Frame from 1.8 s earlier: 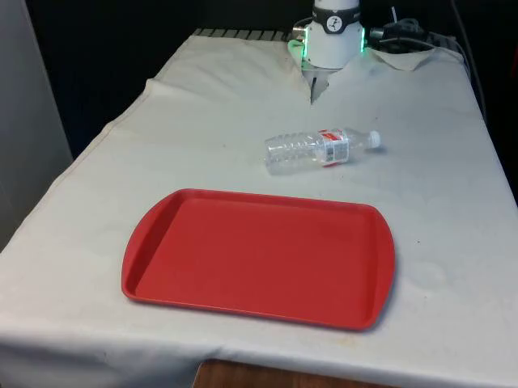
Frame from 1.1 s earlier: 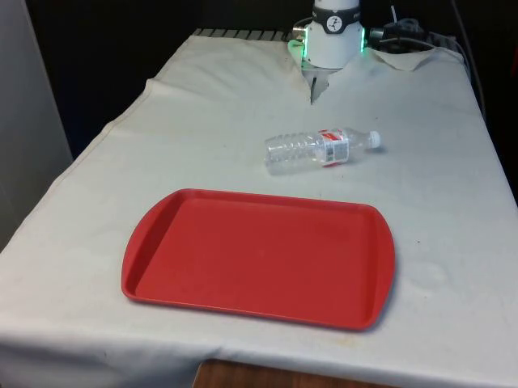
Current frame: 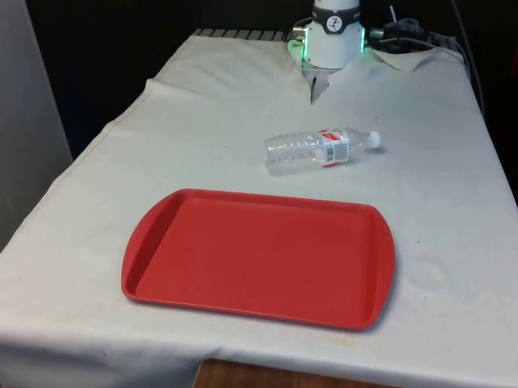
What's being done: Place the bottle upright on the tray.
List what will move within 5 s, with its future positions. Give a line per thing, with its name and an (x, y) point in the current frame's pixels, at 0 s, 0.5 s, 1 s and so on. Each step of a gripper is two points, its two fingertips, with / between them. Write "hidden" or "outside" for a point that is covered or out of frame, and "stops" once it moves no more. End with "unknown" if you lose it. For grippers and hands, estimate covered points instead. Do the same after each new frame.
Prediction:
black robot gripper: outside outside outside outside outside outside outside (319, 24)/(375, 22) (322, 34)/(377, 33) (327, 41)/(382, 39) (333, 49)/(387, 45)

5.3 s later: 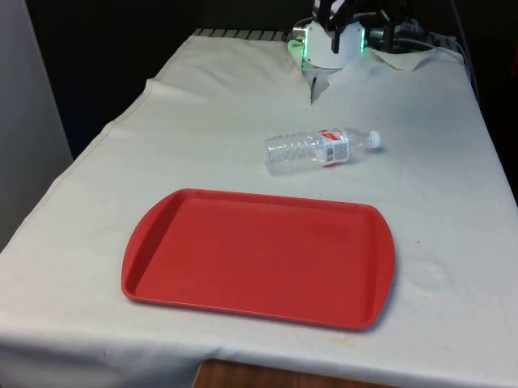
black robot gripper: (335, 53)/(388, 48) (336, 59)/(387, 52) (338, 69)/(384, 59) (340, 79)/(382, 66) (342, 84)/(380, 69) (345, 86)/(378, 69) (346, 89)/(376, 71) (348, 94)/(372, 74) (350, 99)/(367, 77) (350, 101)/(362, 79) (351, 102)/(357, 79)

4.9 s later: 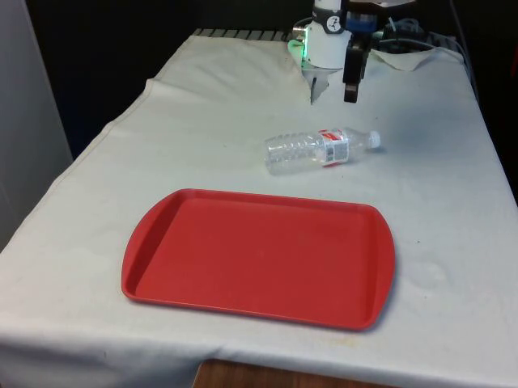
black robot gripper: (350, 102)/(358, 79) (352, 103)/(353, 81) (354, 106)/(351, 84) (357, 111)/(348, 87) (359, 117)/(344, 93) (359, 121)/(341, 98) (359, 124)/(338, 101) (359, 124)/(337, 101) (357, 124)/(335, 101) (353, 124)/(331, 100) (350, 124)/(328, 100)

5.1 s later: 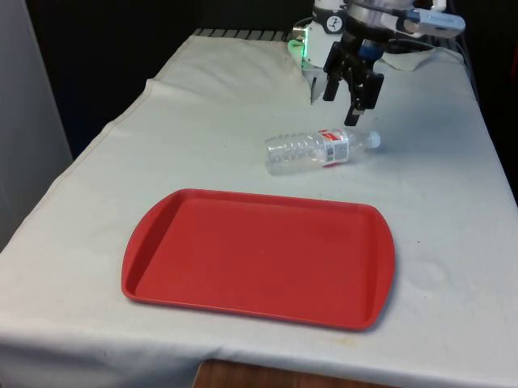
black robot gripper: (350, 124)/(328, 100) (348, 125)/(326, 101) (346, 127)/(324, 102) (343, 130)/(321, 105) (337, 136)/(316, 111) (331, 143)/(310, 117) (334, 145)/(313, 119) (339, 146)/(318, 120) (342, 148)/(321, 123) (341, 153)/(320, 127) (340, 156)/(320, 131)

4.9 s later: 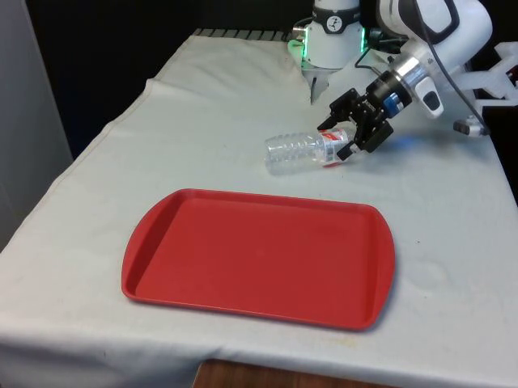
clear plastic bottle: (319, 149) (319, 145) (319, 142) (319, 137) (317, 124) (315, 115) (310, 116) (308, 109) (306, 104) (301, 108) (299, 106)
black robot gripper: (341, 157)/(320, 131) (337, 151)/(321, 131) (333, 145)/(321, 132) (329, 138)/(322, 129) (327, 127)/(320, 118) (324, 118)/(317, 109) (319, 118)/(313, 109) (316, 110)/(310, 102) (315, 106)/(309, 98) (309, 109)/(305, 100) (307, 106)/(303, 97)

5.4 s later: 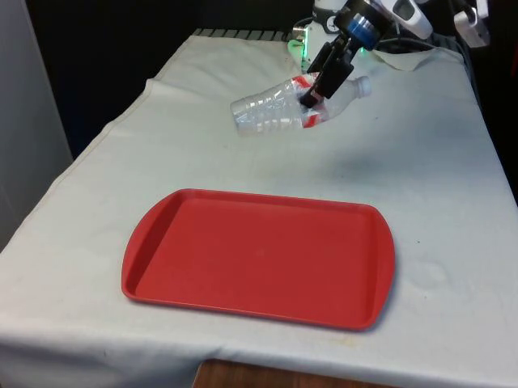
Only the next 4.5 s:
clear plastic bottle: (297, 104) (295, 106) (294, 108) (291, 111) (288, 115) (286, 119) (286, 126) (288, 134) (295, 137) (298, 141)
black robot gripper: (304, 103)/(301, 95) (302, 106)/(299, 97) (300, 108)/(298, 99) (298, 111)/(296, 102) (295, 115)/(293, 106) (291, 119)/(290, 109) (290, 126)/(290, 116) (292, 134)/(292, 124) (298, 137)/(298, 127) (301, 142)/(301, 132)

